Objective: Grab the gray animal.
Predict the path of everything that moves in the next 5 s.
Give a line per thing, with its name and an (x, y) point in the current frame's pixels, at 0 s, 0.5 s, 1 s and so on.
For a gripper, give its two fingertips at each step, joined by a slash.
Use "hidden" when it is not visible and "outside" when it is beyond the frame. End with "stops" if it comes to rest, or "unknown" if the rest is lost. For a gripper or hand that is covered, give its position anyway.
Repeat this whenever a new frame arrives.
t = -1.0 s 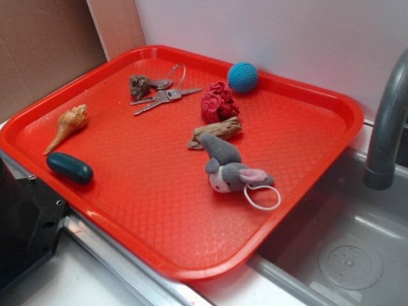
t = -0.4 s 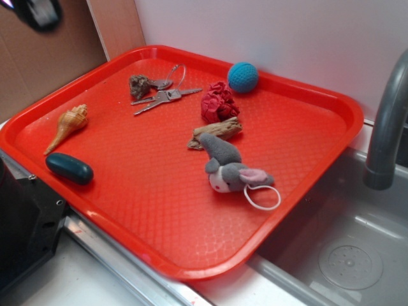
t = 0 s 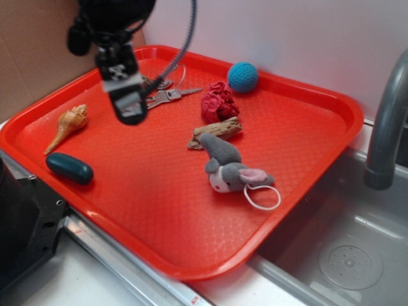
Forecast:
gray plush bunny: (231, 168) (236, 166) (240, 163) (256, 148) (249, 146) (246, 166) (245, 170) (245, 170) (245, 170) (247, 169) (252, 167)
piece of driftwood: (215, 133) (215, 133) (215, 133) (227, 137) hidden (221, 136) stops
robot's right gripper: (130, 80)/(137, 112) (207, 104)/(208, 144) (221, 141)/(212, 187) (253, 147)/(249, 188) (236, 141)/(234, 170) (111, 44)/(117, 51) (163, 57)/(161, 79) (201, 114)/(173, 154) (230, 138)/(207, 178) (246, 146)/(225, 190) (256, 152)/(237, 194)

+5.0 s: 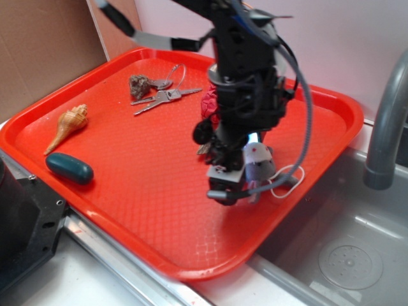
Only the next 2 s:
gray plush bunny: (252, 167) (271, 159) (279, 146) (206, 96) (78, 22)
piece of driftwood: (221, 136) (221, 136) (222, 136) (215, 137) (203, 138)
crumpled red paper: (219, 104) (219, 104) (220, 104) (215, 104) (206, 104)
robot's right gripper: (256, 152)/(237, 194) (284, 161)/(277, 193) (290, 155)/(289, 181) (212, 92)/(221, 113) (99, 32)/(107, 50)

